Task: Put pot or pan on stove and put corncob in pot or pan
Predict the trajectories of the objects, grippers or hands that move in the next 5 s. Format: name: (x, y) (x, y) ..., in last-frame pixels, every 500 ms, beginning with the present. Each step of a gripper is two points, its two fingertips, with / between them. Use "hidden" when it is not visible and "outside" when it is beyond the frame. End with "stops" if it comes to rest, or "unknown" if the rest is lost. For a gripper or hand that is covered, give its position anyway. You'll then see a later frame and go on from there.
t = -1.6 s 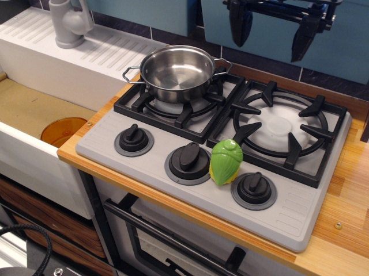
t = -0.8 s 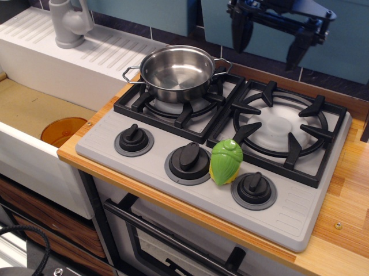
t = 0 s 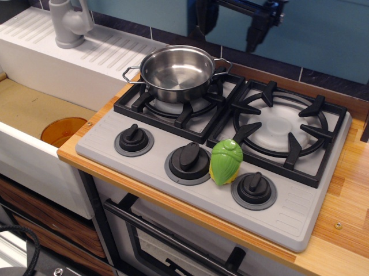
steel pot: (178, 74) (178, 74) (178, 74) (177, 77) (176, 81) (175, 86) (203, 71) (243, 59) (273, 78) (279, 91) (267, 95)
black robot gripper: (204, 36)/(250, 53) (197, 51)/(240, 68) (190, 66)/(229, 83) (191, 78)/(223, 91) (196, 86)/(218, 95) (202, 94)/(213, 100) (234, 81)/(244, 87) (277, 75)/(288, 82) (305, 96)/(317, 103) (308, 106)/(321, 113) (291, 101)/(311, 112)

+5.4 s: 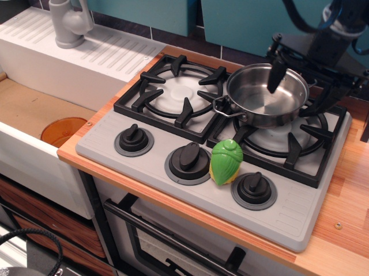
green and yellow toy corncob: (226, 162) (226, 162) (226, 162) (226, 162) (226, 162) (226, 162) (226, 162) (227, 161) (225, 158) (252, 104) (290, 86)
black robot gripper: (271, 93)/(317, 113) (258, 89)/(307, 110) (246, 85)/(297, 107) (232, 100)/(284, 124) (213, 122)/(264, 147) (202, 139)/(253, 162) (204, 146)/(254, 167) (208, 153)/(248, 168) (207, 148)/(248, 163) (233, 94)/(275, 112) (272, 78)/(311, 94)

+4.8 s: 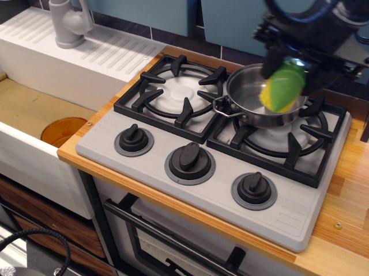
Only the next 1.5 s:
green and yellow toy corncob: (284, 86) (295, 87) (288, 95) (283, 101)
black robot gripper: (265, 78)/(306, 95) (277, 78)/(316, 93) (265, 80)/(309, 96) (256, 81)/(303, 99)

